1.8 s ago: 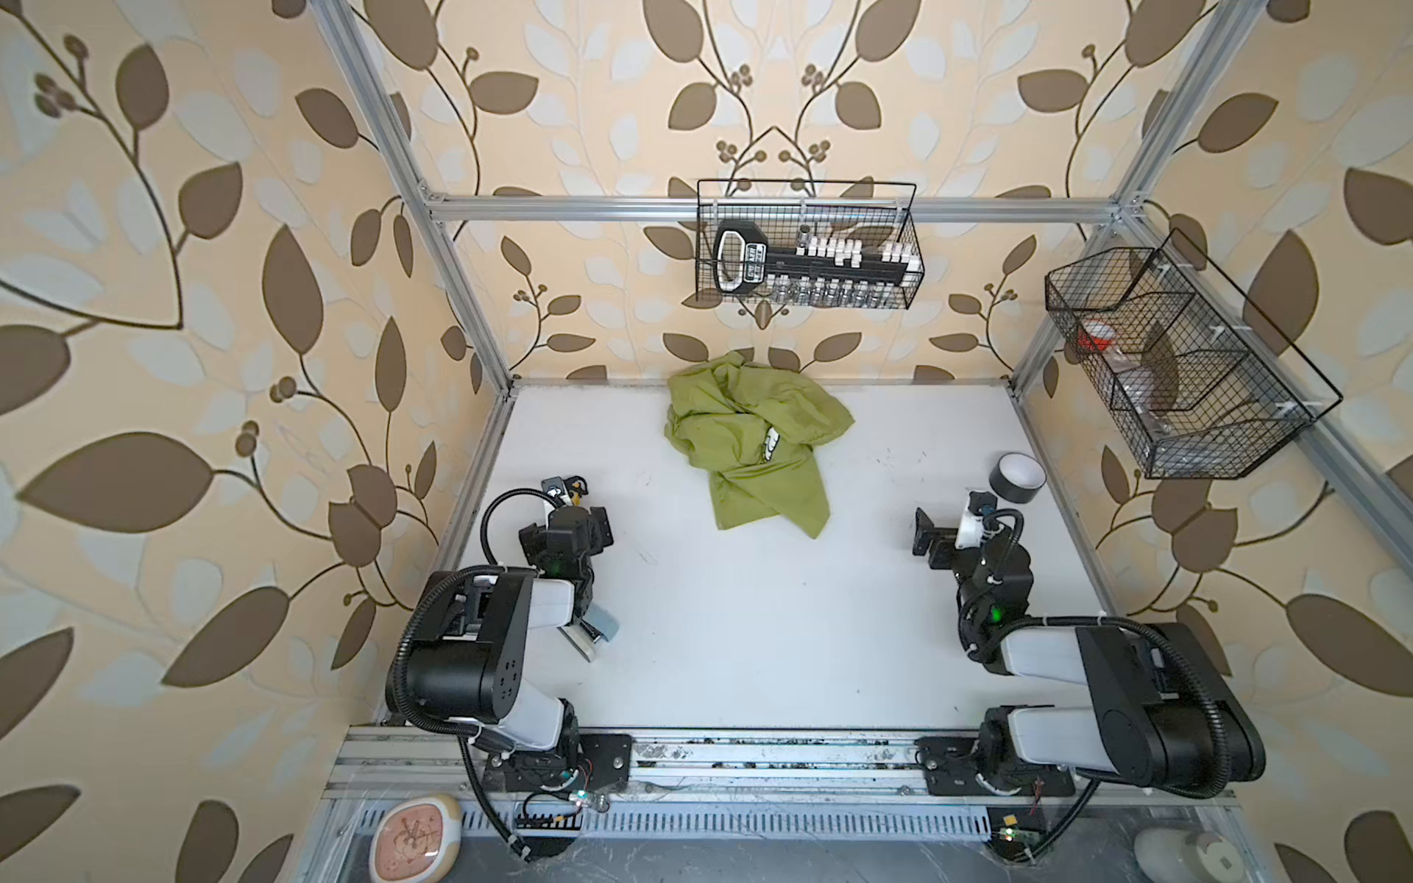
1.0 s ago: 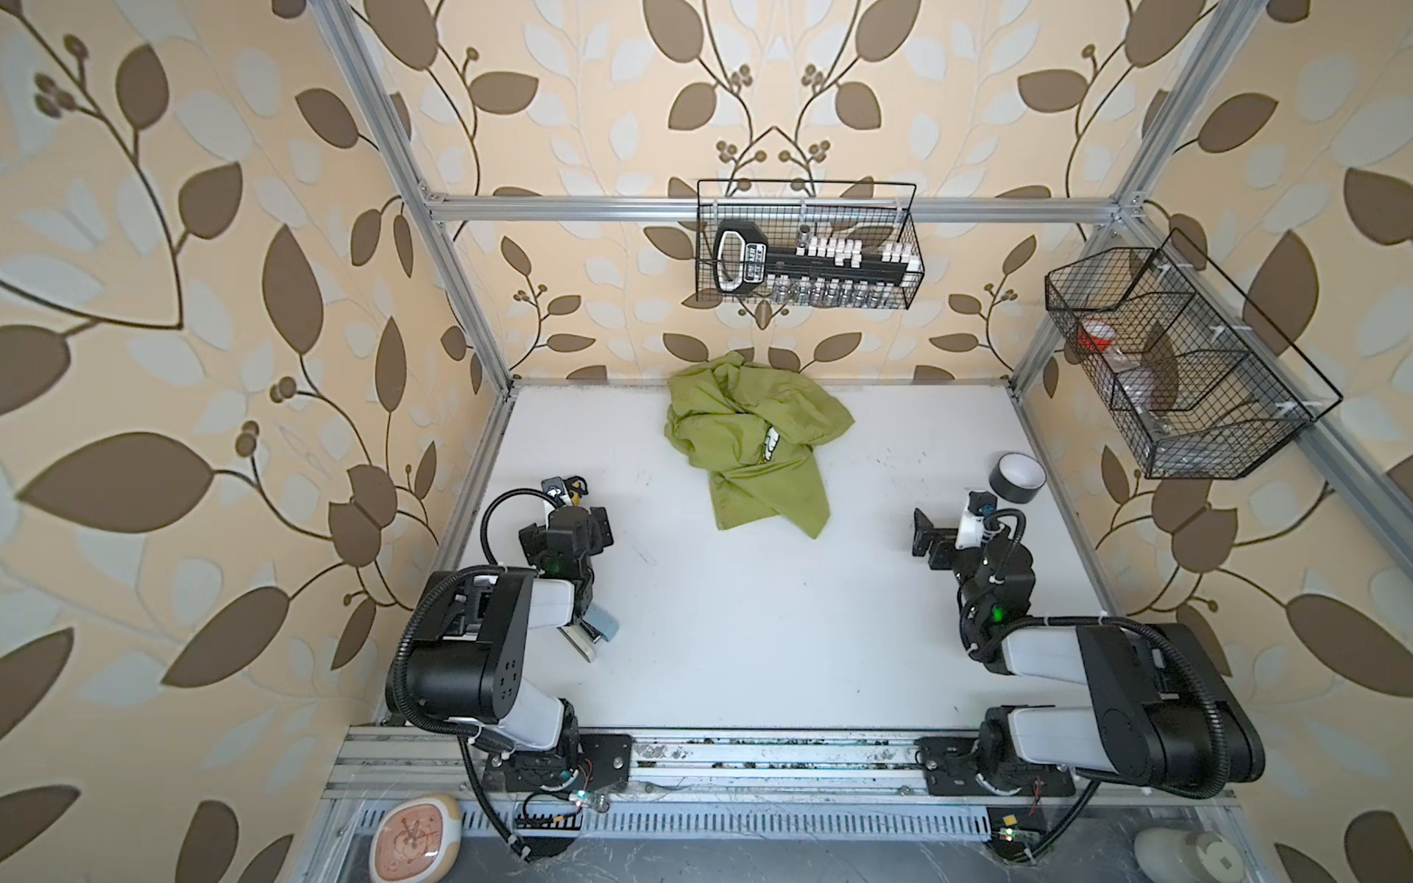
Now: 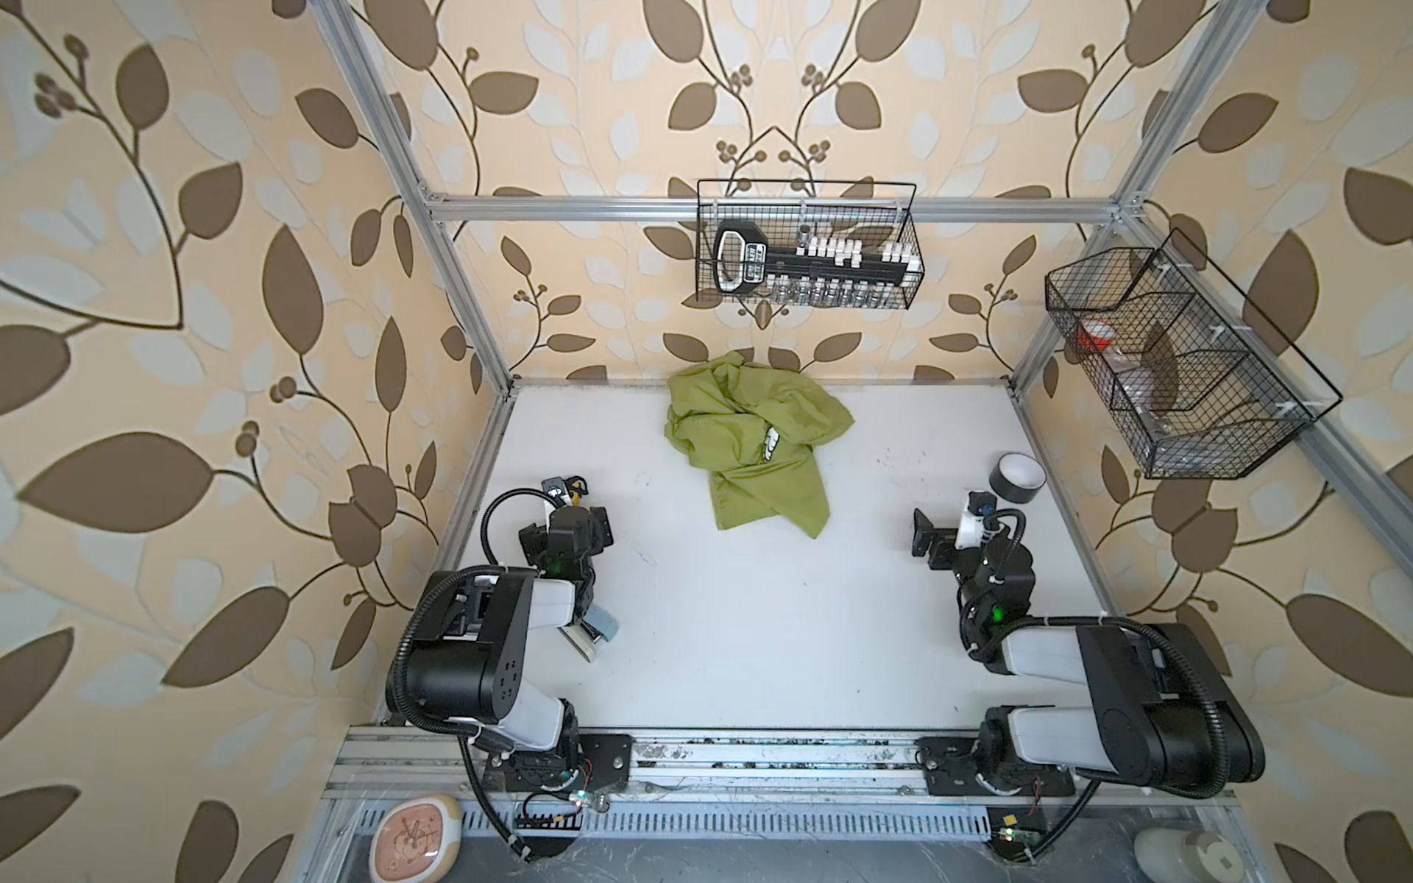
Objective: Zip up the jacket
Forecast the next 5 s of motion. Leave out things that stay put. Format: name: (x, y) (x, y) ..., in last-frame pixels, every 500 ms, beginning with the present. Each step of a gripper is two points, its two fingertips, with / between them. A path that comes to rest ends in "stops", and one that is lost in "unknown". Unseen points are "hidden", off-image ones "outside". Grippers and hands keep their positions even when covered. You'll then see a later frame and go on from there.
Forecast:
green jacket: (757, 437) (757, 437) (757, 437) (757, 437) (762, 446) (793, 492) (806, 517) (815, 532) stops
robot's left gripper: (539, 526)/(591, 512) (505, 489)/(559, 459) (583, 501)/(626, 466) (649, 582)/(694, 552) (655, 551)/(700, 522) (673, 534)/(715, 507) (691, 520)/(731, 495) (649, 559)/(684, 526) (653, 582)/(687, 550) (710, 612)/(752, 599) (745, 590)/(791, 593)
robot's right gripper: (916, 512)/(971, 511) (959, 461)/(1020, 473) (878, 464)/(909, 476) (780, 495)/(818, 498) (811, 527)/(813, 527) (862, 572)/(863, 572) (881, 567)/(920, 574) (767, 507)/(816, 495) (712, 488)/(756, 472) (744, 471)/(747, 470) (762, 413)/(764, 413)

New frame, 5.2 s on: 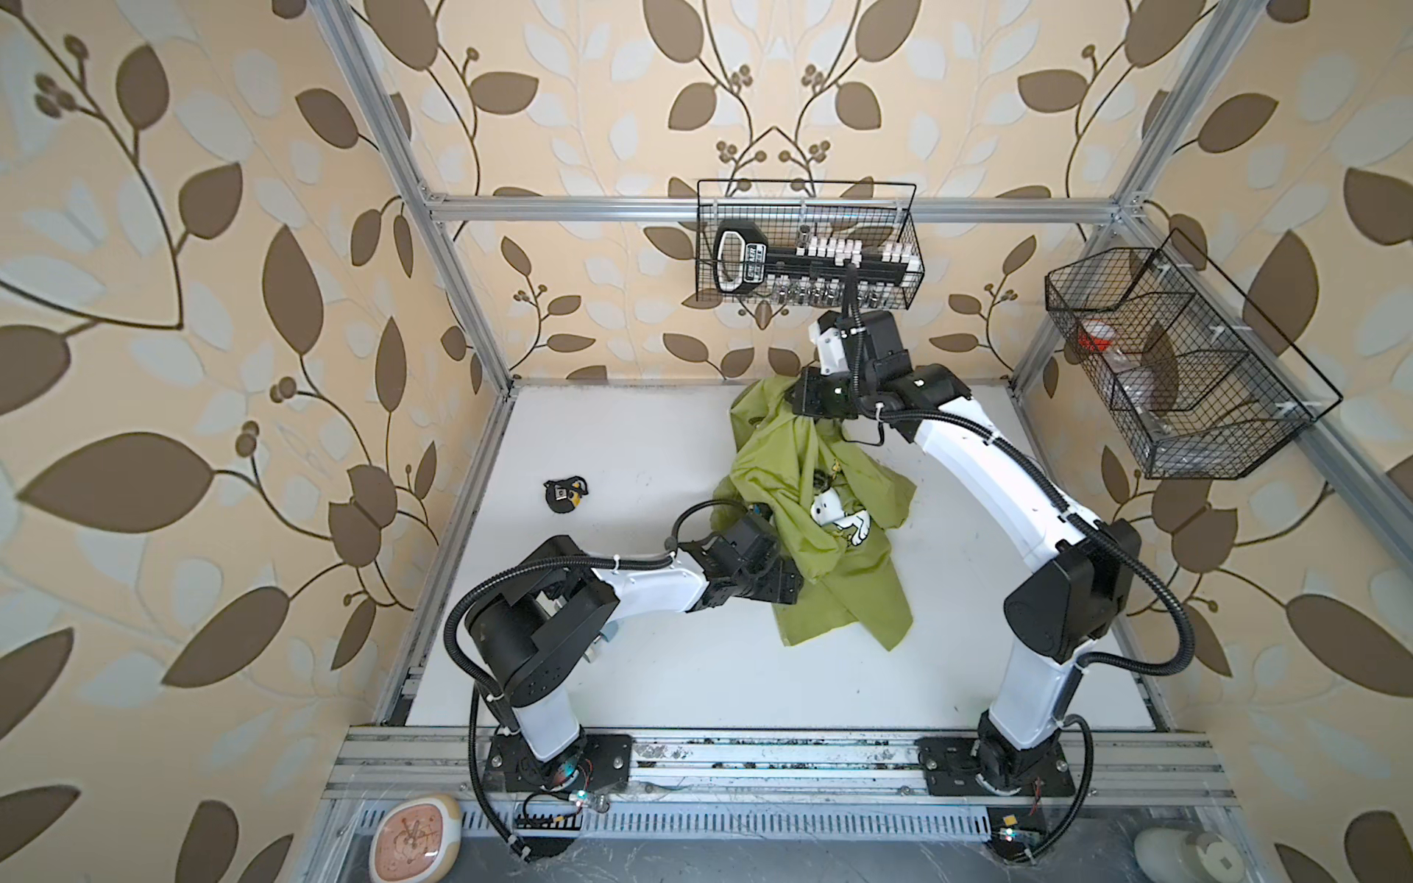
green jacket: (819, 517) (830, 494) (814, 477) (813, 479) (835, 536) (839, 541) (839, 541) (839, 541) (841, 508) (880, 484) (868, 519)
robot's left gripper: (756, 578)/(803, 584) (793, 575)/(795, 576) (708, 519)/(710, 518) (677, 424)/(679, 424) (754, 586)/(755, 586) (770, 636)/(771, 636) (754, 648)/(756, 648) (752, 646)/(754, 647) (765, 626)/(766, 626) (820, 623)/(822, 623) (774, 607)/(775, 607)
robot's right gripper: (786, 394)/(787, 394) (822, 379)/(823, 379) (862, 362)/(864, 362) (908, 360)/(909, 360) (939, 490)/(968, 507) (884, 429)/(928, 441) (850, 444)/(892, 456) (865, 456)/(876, 461) (889, 387)/(891, 387) (924, 333)/(933, 335) (836, 400)/(879, 405)

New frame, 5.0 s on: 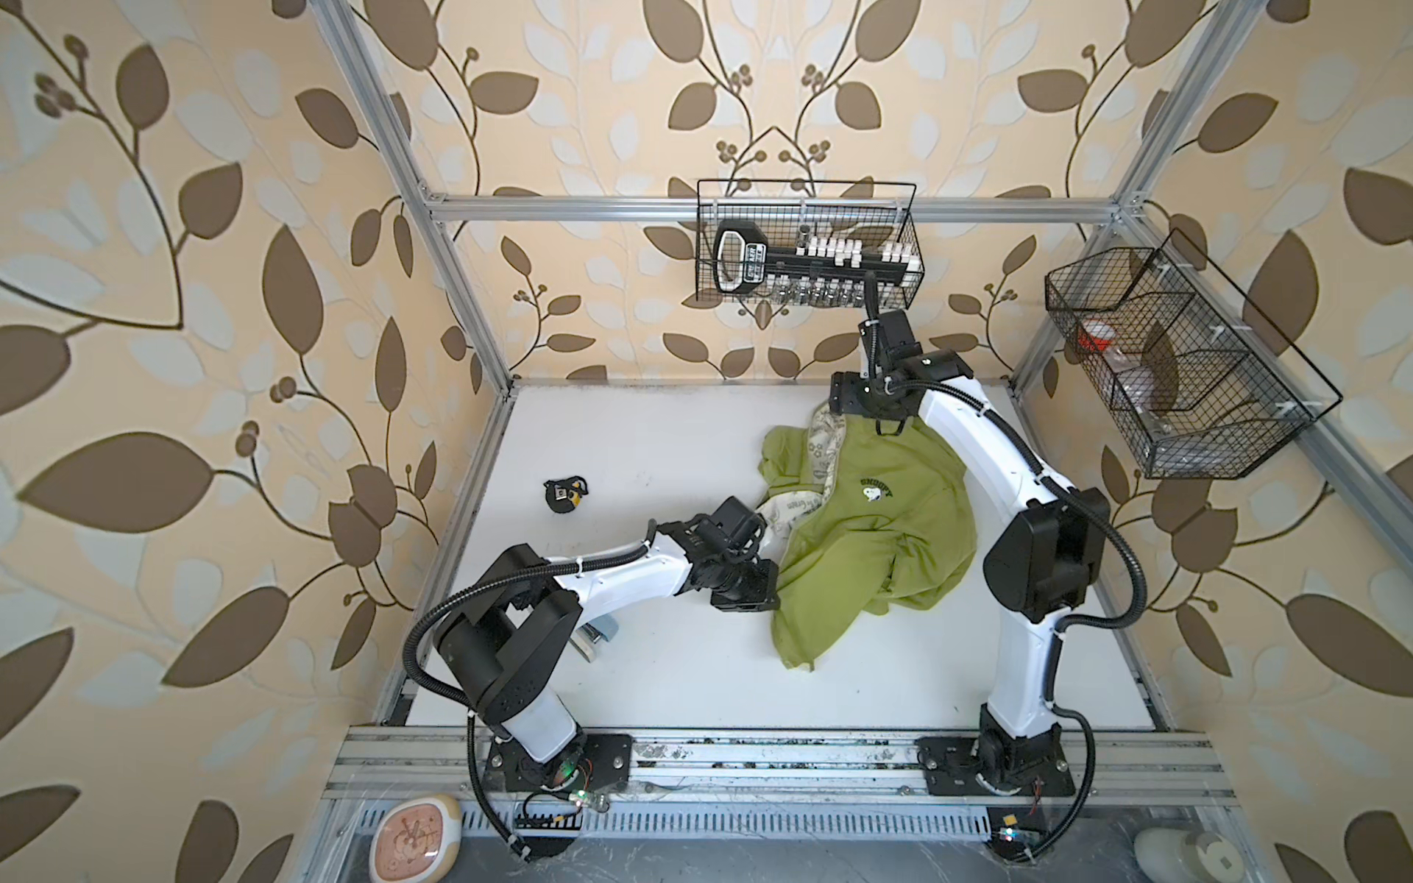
green jacket: (868, 519) (865, 525) (865, 525) (860, 524) (851, 522) (856, 513) (857, 514) (857, 514) (857, 514) (807, 508) (814, 504)
robot's left gripper: (779, 607)/(780, 607) (754, 618)/(788, 613) (771, 630)/(786, 629) (773, 634)/(775, 634) (760, 633)/(761, 633) (761, 628)/(787, 627) (761, 593)/(799, 596) (765, 634)/(807, 661) (786, 630)/(790, 633) (768, 642)/(770, 643) (812, 637)/(841, 663)
robot's right gripper: (833, 400)/(876, 404) (886, 440)/(928, 449) (891, 465)/(920, 473) (897, 444)/(899, 444) (859, 407)/(861, 407) (913, 416)/(915, 417) (933, 418)/(969, 434) (903, 441)/(941, 456) (904, 456)/(921, 463) (844, 429)/(846, 429) (885, 420)/(902, 426)

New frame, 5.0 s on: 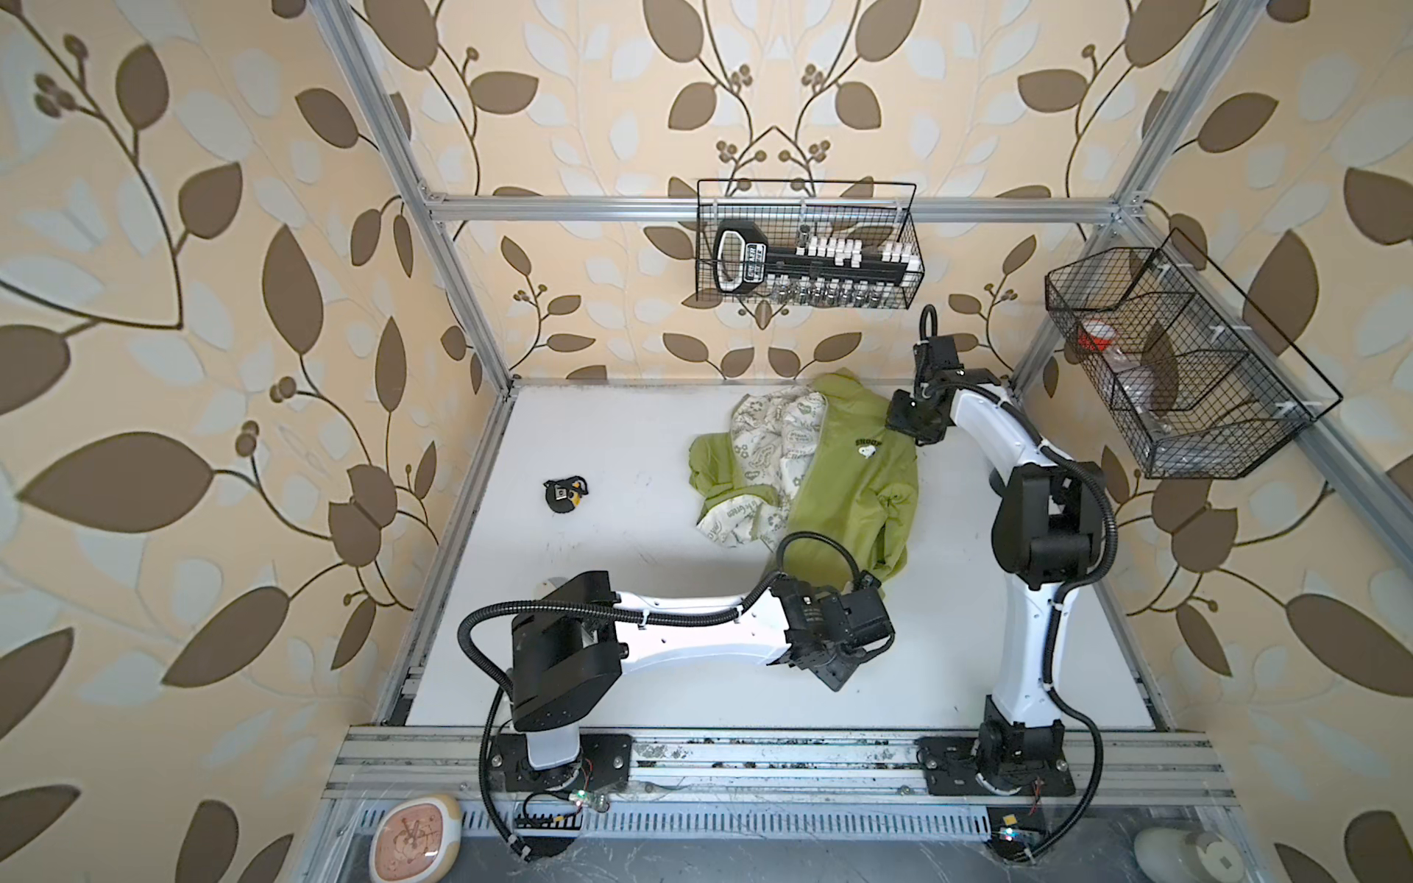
robot's left gripper: (813, 637)/(844, 666) (717, 531)/(774, 545) (696, 524)/(741, 526) (715, 519)/(718, 519) (710, 578)/(726, 580) (681, 564)/(729, 560) (653, 485)/(687, 466) (675, 460)/(705, 442) (696, 460)/(727, 447) (699, 449)/(728, 438) (714, 443)/(724, 439)
robot's right gripper: (887, 422)/(909, 430) (908, 408)/(945, 425) (792, 470)/(823, 471) (787, 510)/(803, 511) (806, 526)/(820, 528) (786, 520)/(812, 522) (724, 512)/(750, 513) (715, 531)/(736, 532) (732, 542)/(734, 542) (770, 559)/(772, 559) (784, 590)/(786, 590)

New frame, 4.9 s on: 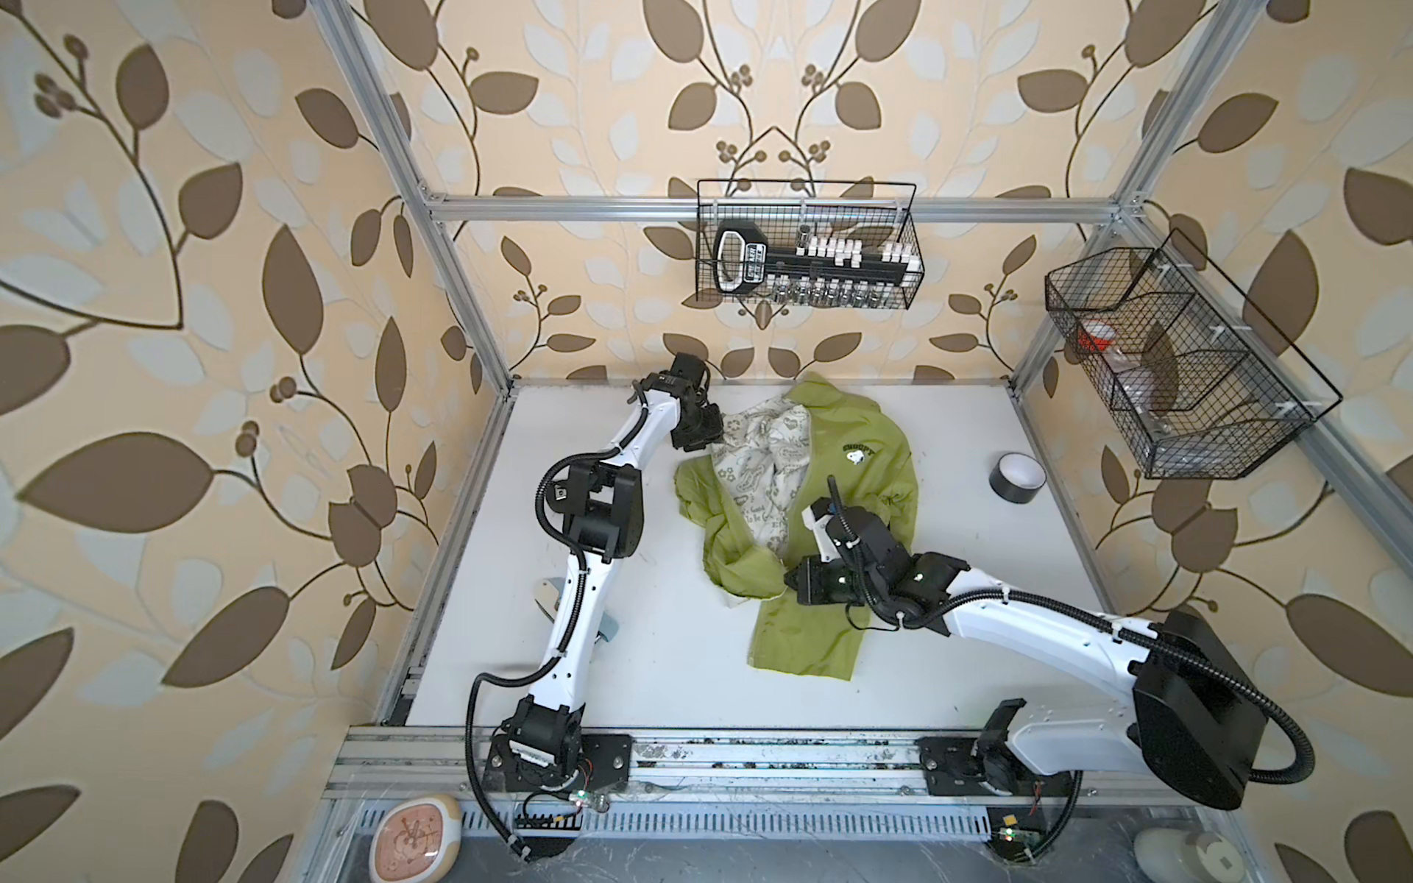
robot's left gripper: (709, 445)/(726, 439) (719, 414)/(720, 413) (726, 358)/(728, 358) (790, 399)/(792, 398) (851, 412)/(863, 404) (832, 419)/(873, 397) (725, 455)/(774, 440) (693, 612)/(734, 581) (739, 649)/(777, 614) (754, 657)/(782, 634) (737, 628)/(738, 627)
robot's right gripper: (786, 580)/(787, 580) (763, 614)/(765, 613) (722, 644)/(724, 643) (738, 659)/(740, 659) (769, 654)/(789, 648) (818, 624)/(842, 622) (823, 559)/(853, 565) (824, 446)/(847, 459) (815, 442)/(835, 455) (812, 447)/(829, 459) (811, 438)/(815, 441)

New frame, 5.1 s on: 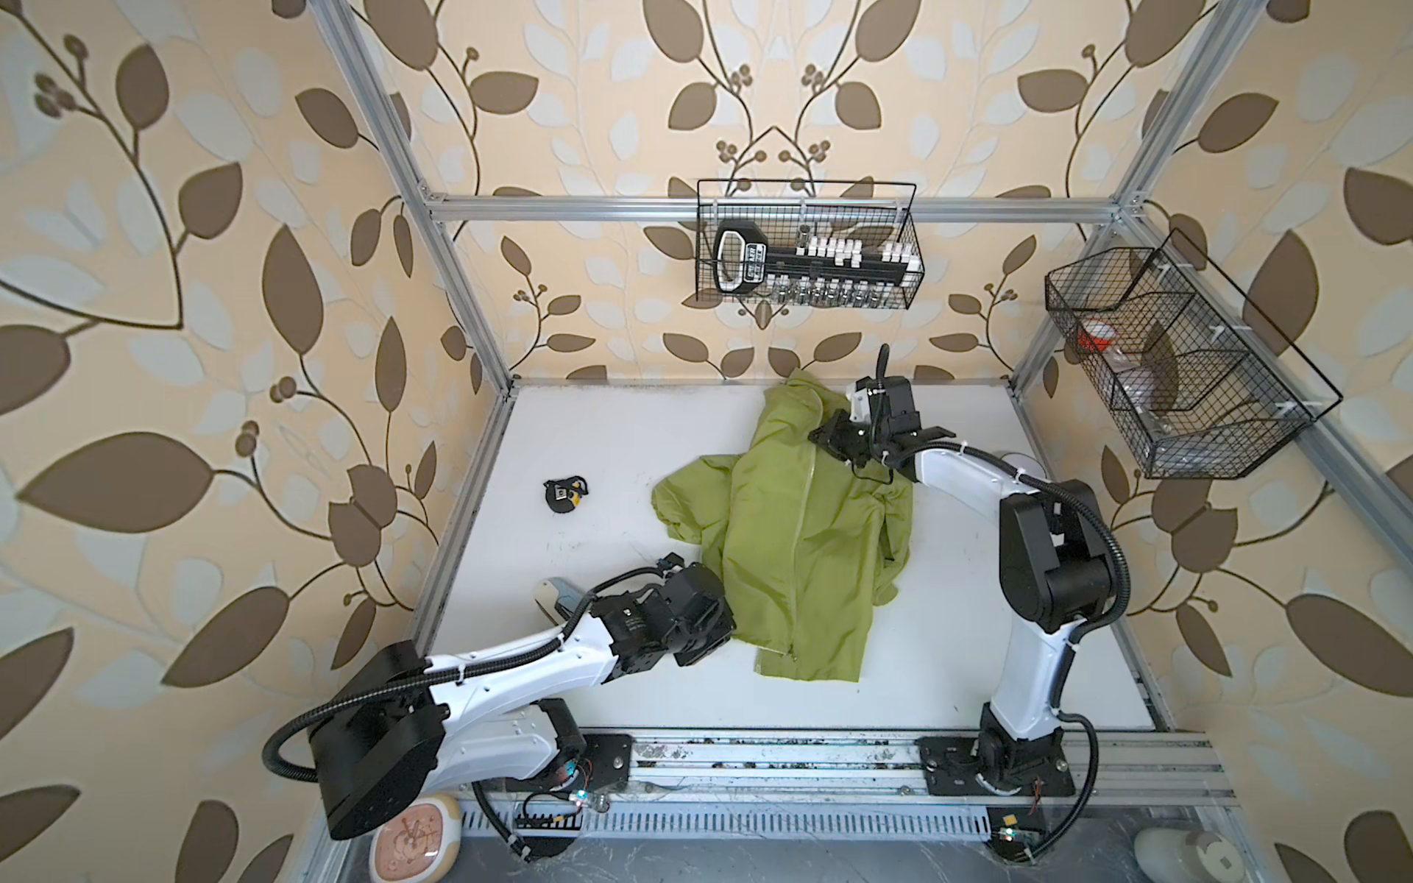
robot's left gripper: (730, 625)/(732, 624) (728, 638)/(753, 620) (747, 646)/(760, 635) (724, 619)/(725, 618) (674, 648)/(676, 647) (647, 658)/(674, 636) (662, 617)/(691, 603) (706, 608)/(736, 604) (733, 600)/(762, 599) (742, 584)/(771, 583) (723, 619)/(732, 618)
robot's right gripper: (810, 435)/(812, 436) (801, 425)/(803, 426) (804, 428)/(805, 429) (794, 436)/(795, 437) (765, 437)/(766, 437) (759, 419)/(778, 427) (791, 431)/(810, 438) (797, 567)/(817, 570) (821, 521)/(840, 527) (829, 493)/(853, 500) (773, 576)/(798, 574)

